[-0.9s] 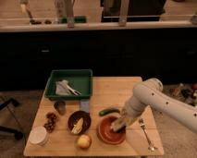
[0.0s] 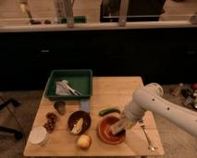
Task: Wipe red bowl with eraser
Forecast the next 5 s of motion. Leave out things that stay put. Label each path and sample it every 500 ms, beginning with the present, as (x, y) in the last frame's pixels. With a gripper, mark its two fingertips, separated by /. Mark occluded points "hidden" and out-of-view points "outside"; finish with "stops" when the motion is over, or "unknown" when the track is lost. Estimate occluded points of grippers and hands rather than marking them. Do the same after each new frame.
whiteboard eraser: (119, 127) (117, 126) (113, 125) (110, 130) (112, 129) (114, 127) (115, 128) (115, 130) (116, 131) (117, 128) (113, 127)
robot's right gripper: (123, 123)/(123, 121) (122, 121)/(121, 120) (118, 119)/(117, 118) (113, 124)/(112, 123) (119, 125)/(118, 124) (121, 122)/(120, 121) (117, 121)/(116, 120) (114, 125)/(113, 123) (121, 126)/(120, 125) (123, 123)/(122, 121) (118, 121)/(117, 119)

